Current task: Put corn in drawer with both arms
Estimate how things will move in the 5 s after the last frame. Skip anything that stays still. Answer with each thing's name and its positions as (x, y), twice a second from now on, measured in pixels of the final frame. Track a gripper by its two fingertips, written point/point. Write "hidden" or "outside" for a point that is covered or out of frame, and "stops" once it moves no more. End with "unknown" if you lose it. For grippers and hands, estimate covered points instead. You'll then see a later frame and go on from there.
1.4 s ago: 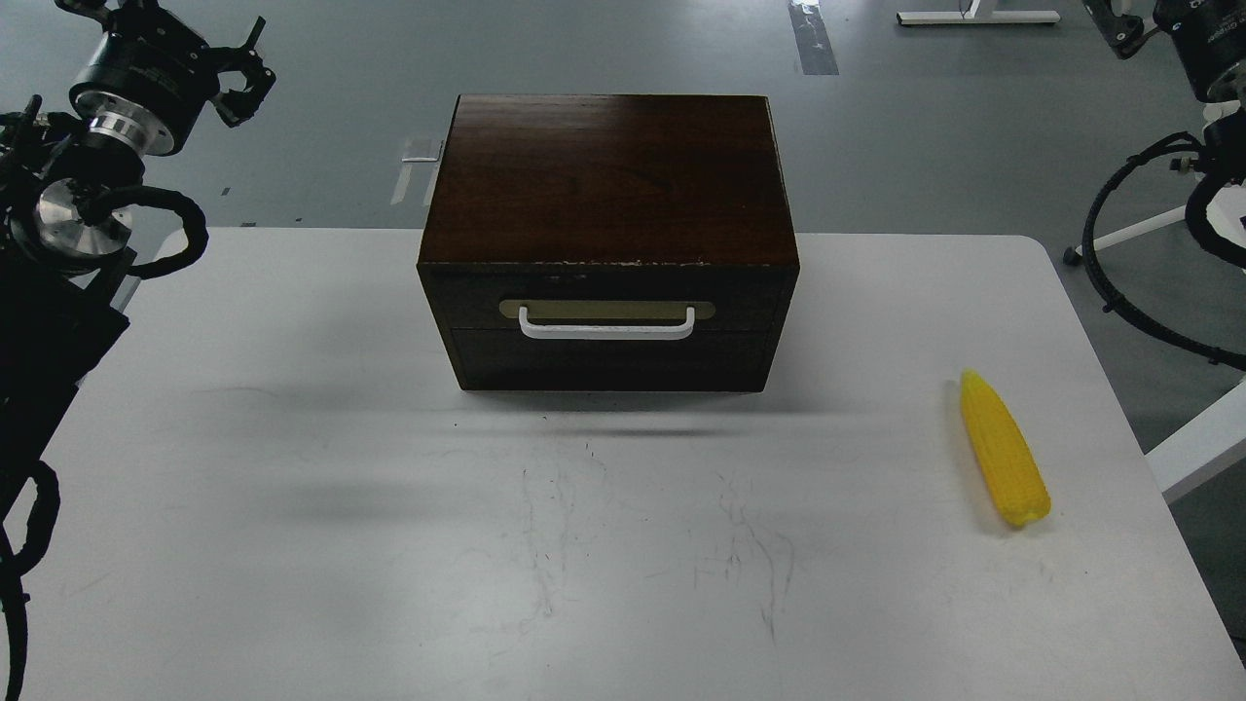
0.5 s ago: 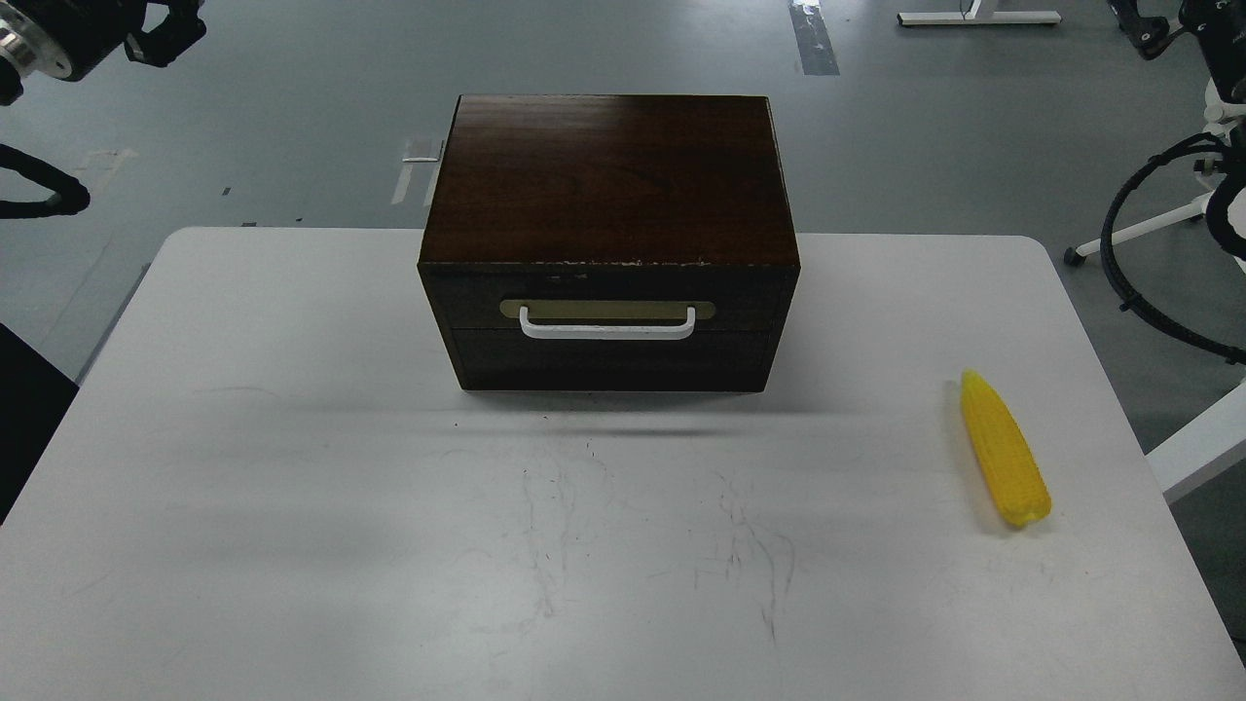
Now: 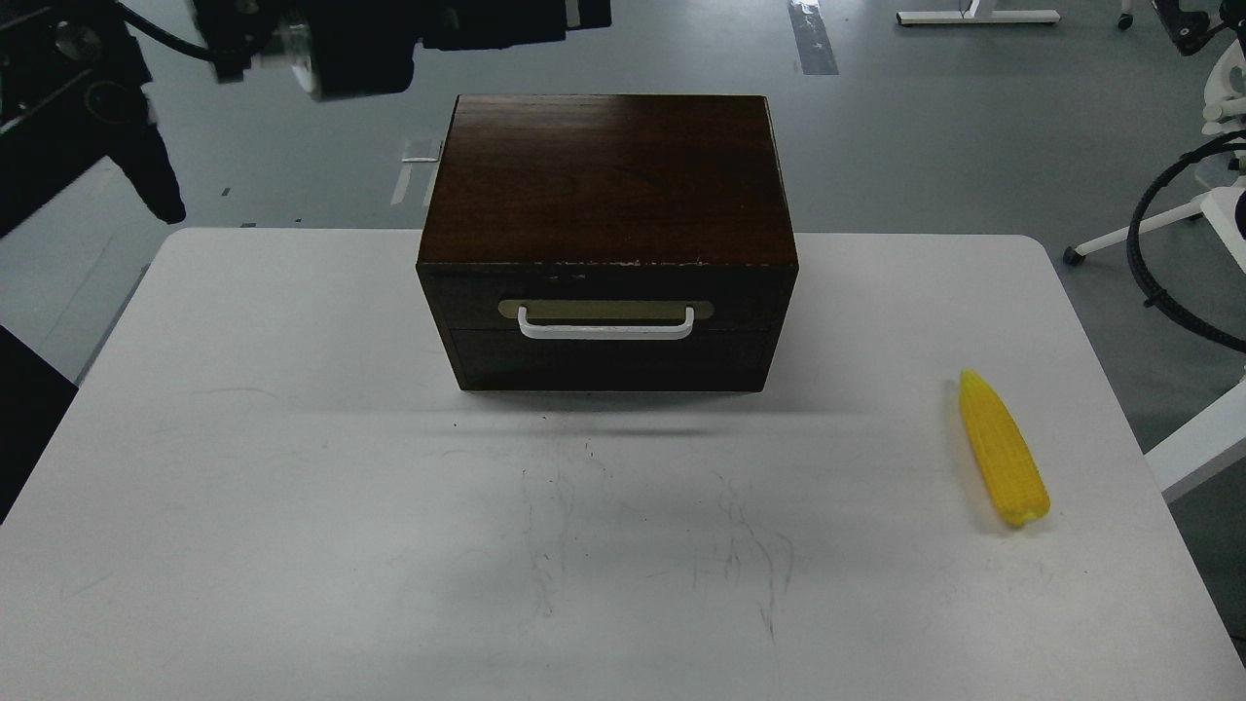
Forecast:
dark wooden drawer with white handle: (607, 300) (607, 300) (607, 300) (607, 300) (609, 313) (608, 327) (608, 341) stops
robot's left gripper: outside (679, 327)/(642, 254) (599, 395)/(578, 321) (589, 406)/(572, 332) (602, 435)/(590, 358) (613, 468)/(605, 387) (620, 491)/(615, 406) (615, 507)/(612, 420) (720, 342)/(679, 259) outside outside
robot's right gripper: outside outside outside outside outside outside outside outside outside outside/(1161, 89) (1014, 308)/(1087, 327)

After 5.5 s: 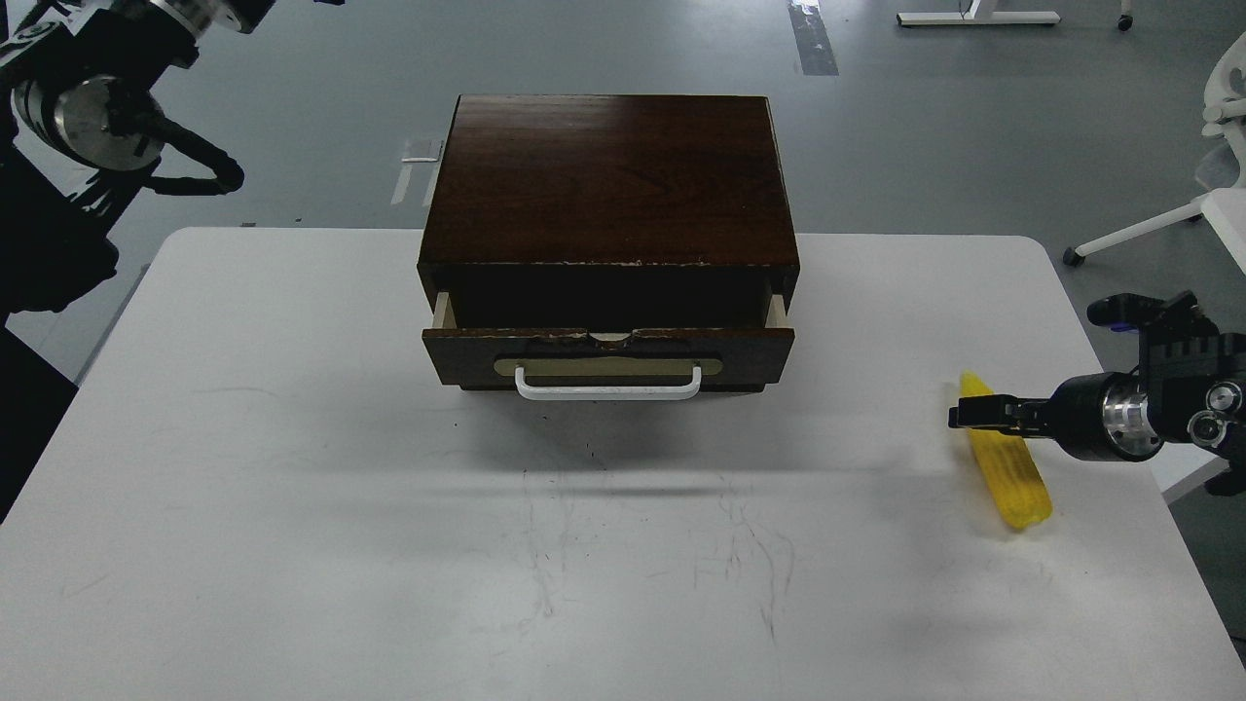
yellow corn cob: (1007, 454) (1007, 396) (1002, 314) (758, 85) (646, 238) (655, 292) (661, 297) hidden hidden (672, 273) (670, 278)
robot's right gripper: (954, 414)/(1010, 424) (970, 432)/(999, 437) (988, 297)/(998, 298) (747, 50)/(758, 46) (615, 238)/(619, 224) (632, 304)/(632, 285) (639, 319)/(642, 270) (633, 328)/(636, 263) (528, 145)/(588, 72) outside outside

